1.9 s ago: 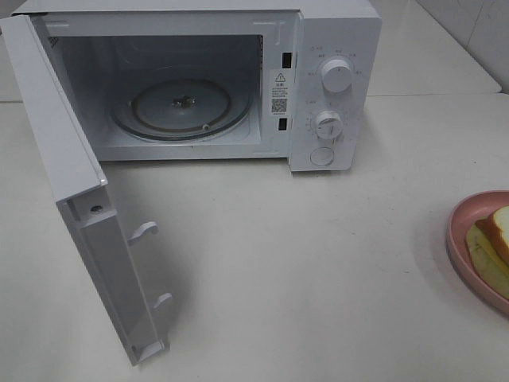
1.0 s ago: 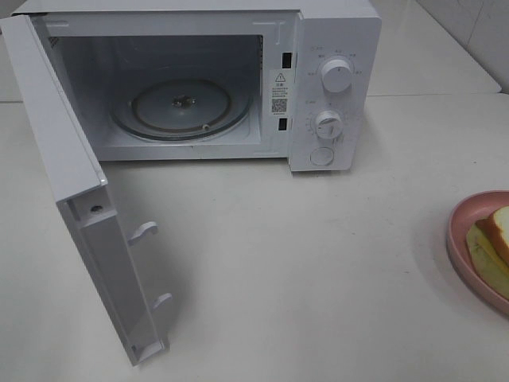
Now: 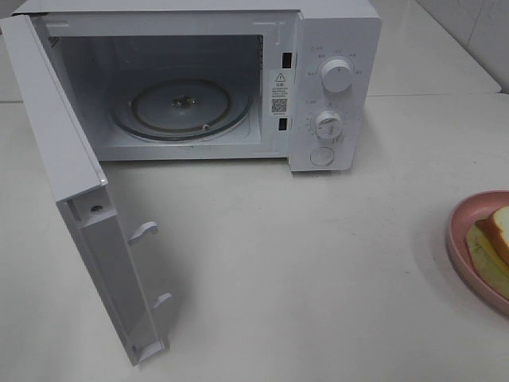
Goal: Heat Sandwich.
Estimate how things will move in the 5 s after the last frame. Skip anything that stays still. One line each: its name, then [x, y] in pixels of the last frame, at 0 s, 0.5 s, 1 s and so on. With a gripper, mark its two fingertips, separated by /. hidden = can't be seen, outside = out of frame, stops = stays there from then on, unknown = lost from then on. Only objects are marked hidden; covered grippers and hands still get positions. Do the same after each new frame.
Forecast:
white microwave door: [78, 178] [78, 178] [78, 178] [78, 178] [78, 178] [78, 178] [93, 169] [131, 145] [155, 122] [163, 107] [163, 100]
black robot gripper: outside outside outside outside outside outside [36, 126]/[46, 175] [89, 115]/[105, 161] [142, 99]/[167, 139] [192, 86]/[226, 120] [229, 82]/[264, 111]

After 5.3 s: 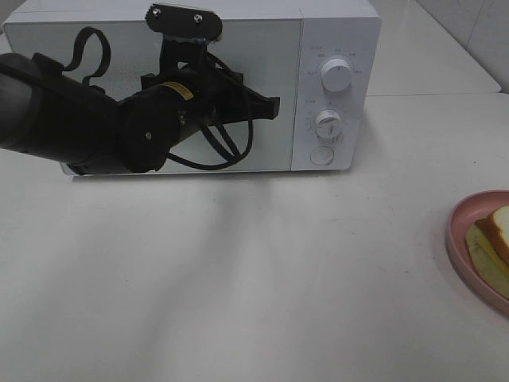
black robot gripper: [241, 80]/[278, 107] [243, 82]/[280, 108] [244, 97]/[278, 124] [243, 146]/[266, 177] [242, 195]/[253, 229] [162, 201]/[164, 249] [53, 180]/[57, 240] outside outside outside outside

